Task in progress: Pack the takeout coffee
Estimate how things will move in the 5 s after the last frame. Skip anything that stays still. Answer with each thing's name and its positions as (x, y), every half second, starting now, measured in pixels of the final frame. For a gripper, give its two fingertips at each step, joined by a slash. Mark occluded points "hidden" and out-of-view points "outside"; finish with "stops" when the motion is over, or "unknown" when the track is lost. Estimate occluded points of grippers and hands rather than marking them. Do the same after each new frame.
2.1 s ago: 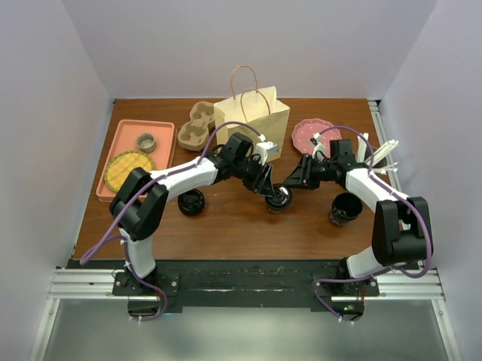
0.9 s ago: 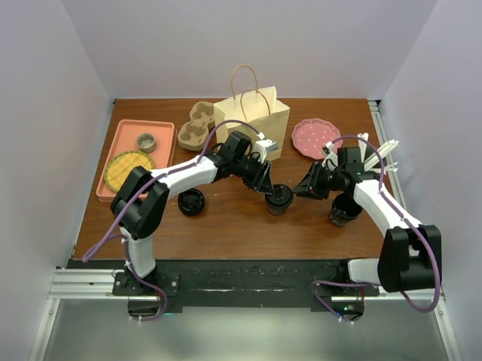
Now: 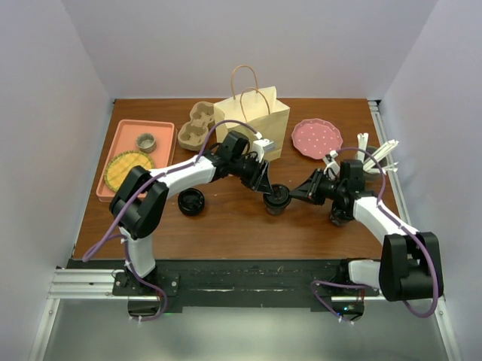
black lidded coffee cup: (276, 199) (275, 199) (275, 198) (275, 198) (275, 198) (275, 198) (275, 198) (275, 197) (295, 209) (307, 220) (304, 223)
robot's left gripper: (264, 192)/(269, 195) (264, 192)/(268, 194) (262, 192)/(267, 194) (262, 192)/(267, 194) (262, 192)/(267, 194) (262, 192)/(267, 194) (262, 193)/(267, 195) (263, 192)/(268, 194) (245, 211)/(255, 213) (239, 207)/(250, 210) (237, 209)/(247, 214)
robot's right gripper: (289, 195)/(291, 196) (288, 197)/(288, 198) (291, 182)/(295, 184) (291, 201)/(295, 204) (284, 202)/(288, 205) (283, 204)/(284, 206) (282, 206)/(284, 207) (289, 195)/(294, 198) (297, 185)/(306, 189) (305, 195)/(318, 198) (303, 198)/(320, 202)

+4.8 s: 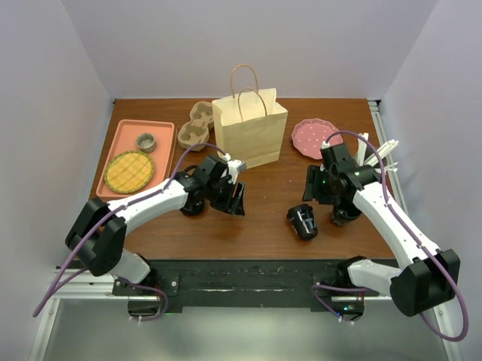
black lidded coffee cup: (303, 222) (306, 224) (310, 224) (308, 224) (304, 225) (301, 236) (301, 249) (303, 260) (304, 262) stops
robot's left gripper: (232, 209)/(243, 214) (242, 200)/(253, 205) (248, 200)/(257, 205) (249, 204)/(257, 209) (246, 208)/(253, 213) (246, 209)/(253, 213) (225, 208)/(233, 210) stops
robot's right gripper: (304, 199)/(319, 201) (301, 201)/(317, 207) (305, 200)/(320, 209) (310, 204)/(319, 210) (308, 206)/(311, 208) (306, 202)/(310, 204) (279, 229)/(296, 230) (272, 255)/(291, 252) (278, 253)/(298, 251) (287, 253)/(305, 251) (294, 250)/(303, 249)

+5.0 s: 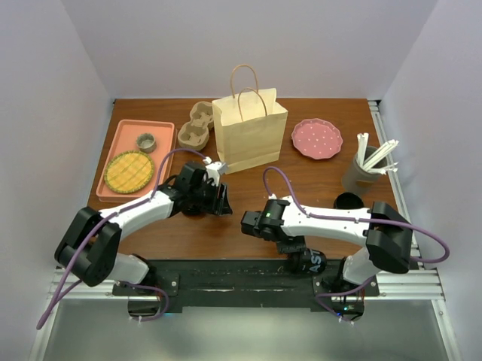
black lidded coffee cup: (307, 262) (290, 251) (291, 189) (289, 173) (292, 179) stops
paper bag with handles: (250, 130) (250, 130) (250, 130) (250, 130) (250, 130) (250, 130) (250, 130) (247, 137) (240, 156) (248, 184) (253, 195)
robot's left gripper: (222, 209)/(231, 211) (221, 209)/(230, 211) (218, 193)/(228, 195) (213, 201)/(223, 202) (208, 199)/(220, 200) (197, 180)/(216, 180) (207, 104)/(223, 99) (211, 114)/(216, 113) (211, 129)/(211, 129) (217, 165)/(217, 165) (219, 168)/(230, 171)
robot's right gripper: (294, 250)/(303, 249) (280, 238)/(289, 237) (296, 179)/(303, 183) (296, 166)/(301, 170) (302, 174)/(306, 180) (304, 167)/(313, 178) (301, 166)/(314, 172) (305, 168)/(320, 171) (303, 146)/(318, 149) (302, 146)/(318, 148) (305, 149)/(321, 151)

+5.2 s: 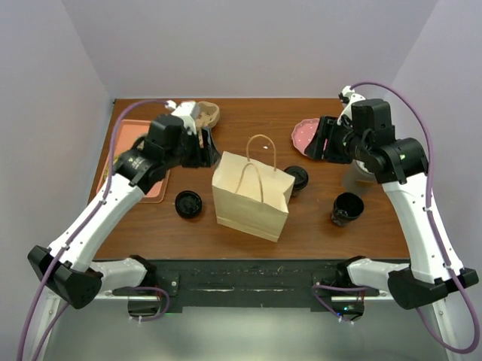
robot's left gripper: (201, 154)/(219, 155) (189, 118)/(204, 117) (190, 118)/(201, 118) (193, 114)/(201, 114) (194, 117)/(202, 117) (195, 121)/(203, 122) stops
robot's right gripper: (307, 150)/(323, 152) (306, 163)/(321, 165) (305, 173)/(319, 174) (301, 171)/(314, 173) stops

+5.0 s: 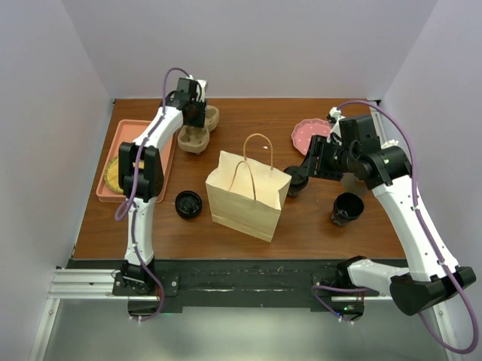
pulp cup carrier: (199, 129) (199, 129) (202, 127) (204, 126) (202, 125) (204, 119) (215, 116) (225, 113) (241, 111) (256, 118) (264, 123)
robot's left gripper: (196, 123)/(202, 124) (195, 124)/(202, 125) (197, 120)/(204, 120) (200, 121)/(207, 122) (199, 122)/(206, 123) (199, 113)/(206, 114) (201, 80)/(208, 81) (213, 99)/(218, 104) (233, 101)/(238, 107) (259, 120)/(264, 125) (260, 119)/(264, 125)
robot's right gripper: (299, 171)/(312, 173) (299, 171)/(312, 173) (299, 171)/(312, 173) (298, 171)/(312, 173) (299, 171)/(312, 173) (298, 170)/(312, 172) (297, 164)/(311, 167) (296, 181)/(309, 184) (273, 191)/(286, 194) (279, 192)/(283, 192) (283, 192)/(284, 192)

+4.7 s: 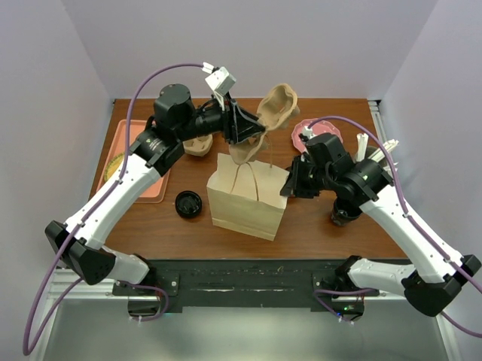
pulp cup carrier: (264, 123) (262, 130) (256, 147) (249, 163) (247, 162) (252, 158) (253, 157) (249, 149) (245, 140) (242, 142) (241, 152)
robot's left gripper: (260, 120)/(264, 126) (259, 121)/(264, 127) (254, 147)/(259, 153) (245, 159)/(249, 166) (241, 157)/(246, 163) (250, 152)/(254, 158) (252, 155)/(256, 161) (250, 155)/(253, 160) (239, 128)/(245, 134) (240, 136)/(246, 141) (239, 147)/(245, 152)
robot's right gripper: (282, 192)/(282, 192) (283, 192)/(284, 192) (287, 190)/(287, 190) (285, 187)/(285, 188) (282, 182)/(283, 182) (280, 181)/(280, 181) (279, 176)/(279, 176) (277, 173)/(280, 174) (276, 159)/(286, 155) (261, 183)/(264, 164) (251, 183)/(252, 169)

